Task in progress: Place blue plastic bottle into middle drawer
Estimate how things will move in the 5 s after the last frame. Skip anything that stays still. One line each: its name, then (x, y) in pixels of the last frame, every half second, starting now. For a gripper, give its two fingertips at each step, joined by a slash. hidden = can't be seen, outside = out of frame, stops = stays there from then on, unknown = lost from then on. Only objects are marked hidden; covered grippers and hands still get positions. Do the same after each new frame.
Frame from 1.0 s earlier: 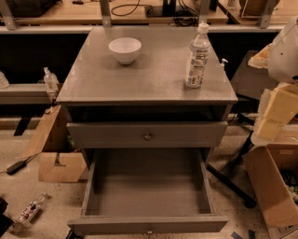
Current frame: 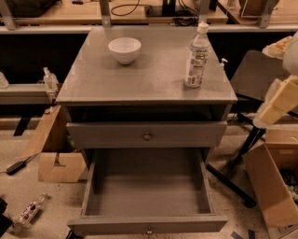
clear plastic bottle with white cap: (197, 59) (197, 59) (197, 59) (197, 59) (197, 59) (197, 59) (197, 59) (196, 59) (196, 58) (197, 70) (198, 81)
robot gripper: (258, 123)/(264, 51) (250, 100)/(267, 38) (243, 77)/(270, 26) (232, 61)/(265, 20) (212, 59)/(244, 26) (197, 56)/(223, 34) (189, 51)/(206, 38) (188, 50)/(203, 39) (188, 49)/(199, 40) (188, 62)/(201, 51) (188, 75)/(203, 62)

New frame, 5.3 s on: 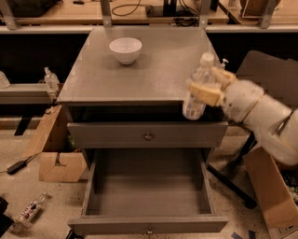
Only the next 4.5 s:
clear plastic bottle with white cap: (199, 89) (195, 114) (192, 118) (176, 143) (159, 165) (151, 170) (142, 172) (134, 172) (127, 175) (123, 177)
robot gripper: (189, 84)/(205, 69) (184, 111)/(200, 96) (181, 115)/(197, 100) (166, 141)/(180, 125) (149, 165)/(161, 148) (142, 171)/(154, 154) (132, 173)/(143, 156) (126, 174)/(135, 158) (120, 176)/(128, 161) (115, 179)/(123, 163)

